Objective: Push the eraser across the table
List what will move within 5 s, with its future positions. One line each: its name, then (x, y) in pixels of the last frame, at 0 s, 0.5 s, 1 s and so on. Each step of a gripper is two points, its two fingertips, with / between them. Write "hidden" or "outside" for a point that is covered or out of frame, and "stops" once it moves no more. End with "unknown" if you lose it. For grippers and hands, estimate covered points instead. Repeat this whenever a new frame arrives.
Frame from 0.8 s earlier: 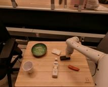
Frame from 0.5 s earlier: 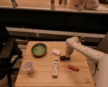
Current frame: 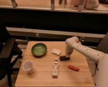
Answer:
black eraser: (65, 58) (64, 58) (64, 59) (64, 59) (64, 59) (64, 59) (64, 59) (64, 59) stops
robot's right gripper: (67, 58)/(66, 57) (66, 58)/(66, 57) (66, 58)/(66, 57) (66, 58)/(66, 57) (66, 58)/(66, 58) (66, 58)/(66, 58) (66, 58)/(65, 58) (65, 59)/(65, 58) stops

